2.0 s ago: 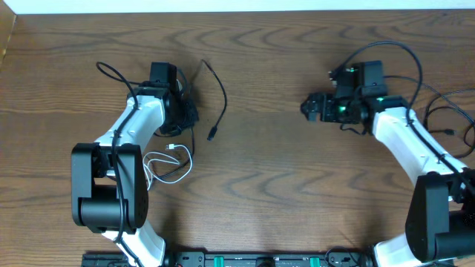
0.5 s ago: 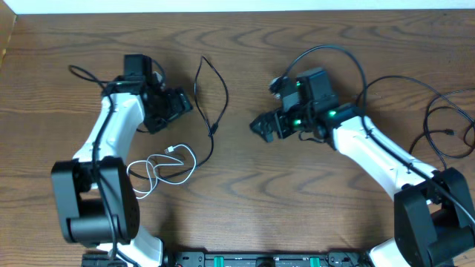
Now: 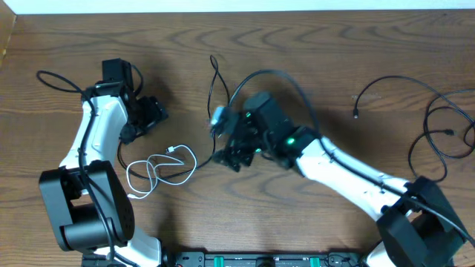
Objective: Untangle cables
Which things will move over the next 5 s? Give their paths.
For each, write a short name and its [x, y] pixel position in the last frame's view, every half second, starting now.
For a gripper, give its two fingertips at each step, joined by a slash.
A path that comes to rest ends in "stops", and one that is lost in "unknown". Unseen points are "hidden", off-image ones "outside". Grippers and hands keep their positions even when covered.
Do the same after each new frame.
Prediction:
white cable: [161, 170] [161, 170] [161, 170] [156, 169] [158, 162] [186, 138] [235, 110] [285, 88] [297, 85] [299, 87] [301, 89]
robot's right gripper: [211, 158]/[222, 130] [182, 184]/[188, 149] [174, 178]/[179, 147] [177, 162]/[177, 162] [162, 139]/[162, 139] [192, 108]/[192, 108] [249, 87]/[249, 87] [314, 77]/[314, 77] [334, 96]/[334, 96] [327, 61]/[359, 71] [298, 85]/[299, 85]

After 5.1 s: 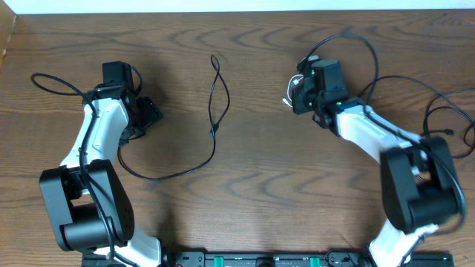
white cable: [301, 89] [323, 85] [345, 81] [352, 80] [346, 82] stops
robot's left gripper: [126, 132]/[151, 115] [126, 132]/[151, 114] [126, 132]/[151, 114] [126, 132]/[151, 114] [139, 123]/[141, 122] [174, 115]/[175, 115] [201, 98]/[203, 97] [214, 116]/[215, 116] [209, 95]/[221, 92] [195, 101]/[212, 96] [155, 125]/[178, 114]
robot's right gripper: [297, 91]/[297, 91] [334, 84]/[334, 84] [358, 83]/[365, 83] [339, 56]/[377, 54] [268, 83]/[296, 81] [232, 108]/[257, 105] [228, 106]/[251, 104] [229, 107]/[249, 104] [230, 110]/[247, 106] stops

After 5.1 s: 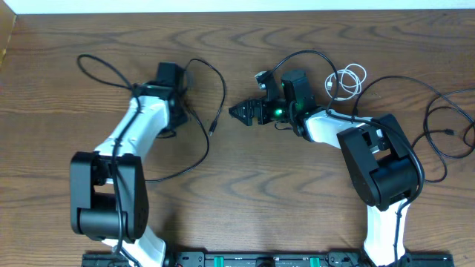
short black cable: [180, 126] [180, 126] [180, 126] [180, 126] [180, 126] [180, 126] [180, 126] [189, 122] [204, 115] stops
robot's left gripper: [147, 130]/[170, 118] [119, 151]/[141, 134] [133, 155]/[146, 142] [160, 138]/[164, 133] [163, 145]/[173, 134] [132, 159]/[146, 142] [122, 177]/[141, 157] [135, 161]/[146, 147] [157, 141]/[167, 129] [158, 136]/[168, 124] [157, 135]/[168, 123]
robot's right gripper: [231, 111]/[249, 106] [223, 118]/[241, 108] [220, 123]/[235, 109] [220, 123]/[235, 109] [220, 124]/[236, 111] [221, 124]/[236, 110] [221, 122]/[237, 108] [221, 122]/[237, 107] [221, 124]/[239, 115] [212, 98]/[235, 87] [199, 103]/[220, 89]

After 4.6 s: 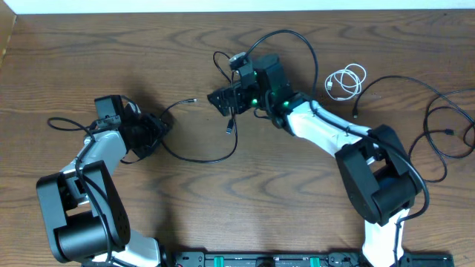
short black cable: [207, 113] [207, 115] [200, 131] [193, 147] [183, 154] [186, 154] [187, 154] [188, 153] [193, 153] [201, 154] [207, 153]
robot's left gripper: [157, 135]/[168, 123] [157, 135]/[168, 123] [157, 135]/[168, 122] [155, 135]/[166, 122] [136, 144]/[144, 129] [148, 141]/[156, 130] [183, 136]/[192, 128] [183, 134]/[192, 126] [182, 135]/[191, 127] [182, 135]/[191, 127] [174, 137]/[182, 126]
robot's right gripper: [209, 97]/[233, 85] [198, 102]/[213, 91] [187, 133]/[189, 129] [175, 153]/[180, 145] [165, 172]/[174, 151] [174, 161]/[186, 140] [184, 151]/[195, 138] [190, 152]/[202, 136] [185, 146]/[194, 133] [190, 140]/[190, 140] [196, 138]/[196, 138]

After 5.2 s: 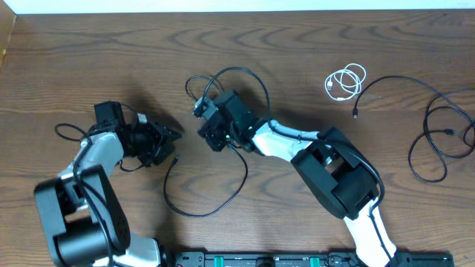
short black cable: [209, 150] [210, 148] [211, 147] [213, 147] [218, 143] [224, 145] [222, 150] [222, 153] [222, 156] stops
robot's left gripper: [171, 147]/[178, 134] [156, 175]/[157, 174] [159, 209]/[161, 208] [165, 196]/[167, 194] [182, 176]/[182, 175] [185, 176]/[186, 175] stops
robot's right gripper: [201, 133]/[201, 133] [207, 128]/[207, 128] [207, 128]/[207, 128] [206, 129]/[206, 128] [198, 136]/[208, 127] [205, 138]/[212, 131] [208, 146]/[214, 138] [212, 149]/[213, 137] [214, 156]/[213, 140] [217, 158]/[215, 143] [207, 166]/[204, 154]

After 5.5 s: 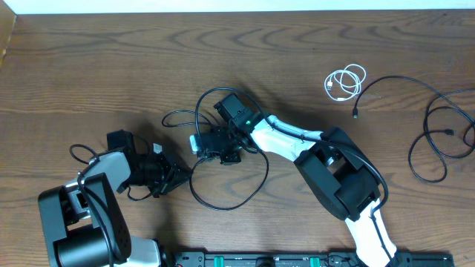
short black cable: [218, 158] [227, 133] [281, 104] [360, 110] [387, 126] [389, 117] [390, 107] [387, 114] [387, 119] [389, 122] [390, 123]
robot's right gripper: [206, 159]/[206, 158] [209, 141]/[209, 141] [255, 78]/[255, 78] [381, 79]/[381, 79] [389, 98]/[389, 98] [392, 78]/[392, 78] [409, 71]/[409, 71] [393, 84]/[421, 97] [408, 125]/[442, 145] [373, 96]/[396, 118] [385, 97]/[412, 117]

